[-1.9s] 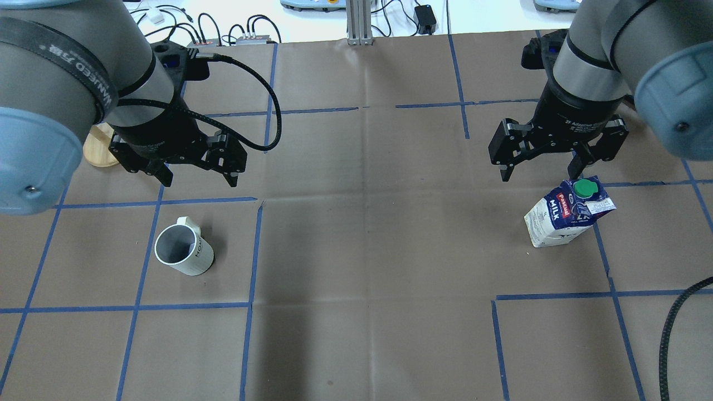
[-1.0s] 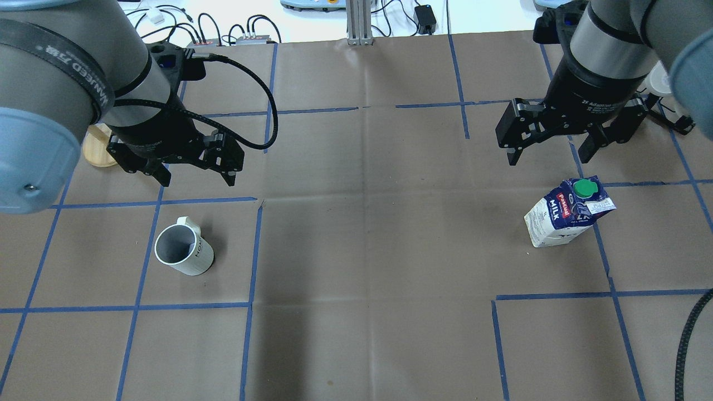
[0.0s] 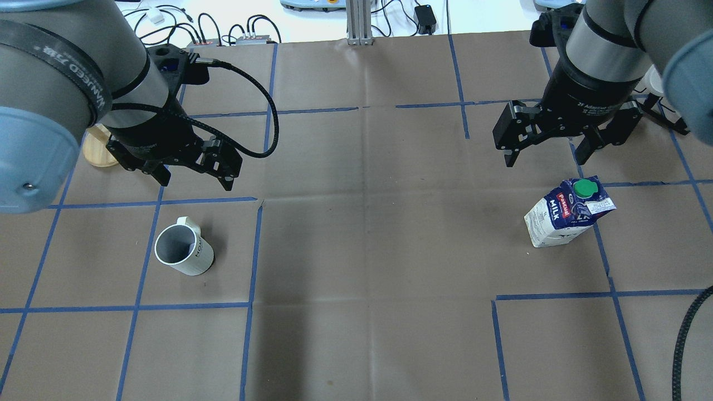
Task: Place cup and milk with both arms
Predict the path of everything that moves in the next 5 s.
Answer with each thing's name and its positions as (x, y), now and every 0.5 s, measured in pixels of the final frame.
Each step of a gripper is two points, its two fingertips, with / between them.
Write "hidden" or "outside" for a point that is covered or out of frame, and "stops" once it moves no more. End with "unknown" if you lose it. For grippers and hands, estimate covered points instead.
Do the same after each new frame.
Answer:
white mug: (184, 247) (184, 247) (184, 247) (184, 247) (184, 247) (184, 247) (184, 247) (186, 251) (203, 211) (283, 162) (316, 146)
robot's left gripper: (171, 182)/(228, 186) (154, 203)/(209, 205) (126, 235)/(175, 235) (119, 245)/(165, 244) (133, 251)/(175, 250) (139, 251)/(180, 250) (152, 258)/(179, 257) (164, 252)/(166, 252) (184, 218)/(186, 217) (263, 168)/(265, 168) (311, 141)/(313, 141)
robot's right gripper: (511, 161)/(575, 159) (511, 162)/(575, 160) (511, 163)/(576, 161) (512, 163)/(576, 161) (512, 166)/(576, 163) (512, 175)/(576, 173) stops

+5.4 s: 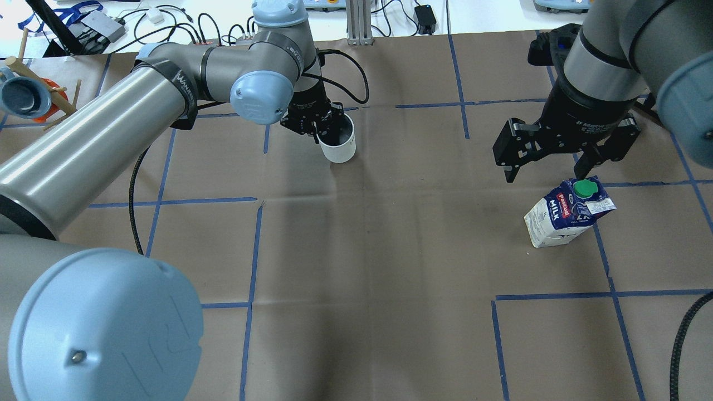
robot's left gripper: (318, 140)/(319, 140) (321, 143)/(323, 142) (324, 145)/(326, 144) (311, 145)/(337, 141) (296, 131)/(337, 125) (267, 129)/(316, 124) (214, 148)/(272, 147) (161, 168)/(225, 168) (143, 173)/(205, 175) (132, 175)/(194, 176) (118, 176)/(180, 174)
robot's right gripper: (511, 176)/(574, 174) (511, 176)/(574, 174) (511, 176)/(574, 174) (511, 175)/(575, 174) (509, 175)/(572, 174) (524, 171)/(588, 169) (598, 162)/(662, 161) (576, 175)/(629, 176) (560, 192)/(609, 191) (555, 202)/(601, 201) (564, 210)/(605, 208)

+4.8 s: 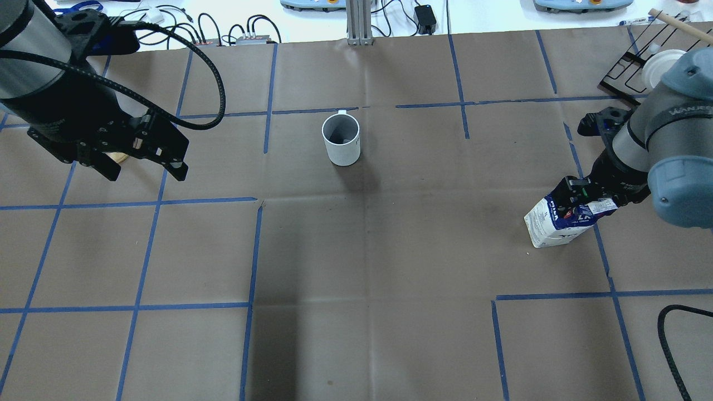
blue and white milk carton: (567, 213) (570, 211) (571, 204) (565, 172) (495, 131) (423, 116) (401, 122) (388, 128) (382, 133) stops
robot's left gripper: (122, 176)/(183, 175) (116, 177)/(178, 175) (116, 177)/(178, 176) (116, 178)/(178, 176) (116, 178)/(178, 177) (115, 178)/(177, 177) (115, 178)/(177, 177) (114, 179)/(176, 177) (115, 187)/(177, 185) (107, 179)/(171, 177) (89, 173)/(153, 168)
robot's right gripper: (561, 211)/(605, 209) (570, 204)/(603, 203) (574, 198)/(602, 196) (567, 164)/(595, 161) (494, 115)/(522, 113) (418, 100)/(444, 100) (393, 105)/(418, 109) (381, 113)/(406, 116) (375, 106)/(414, 112) (388, 84)/(437, 89) (455, 98)/(512, 99)

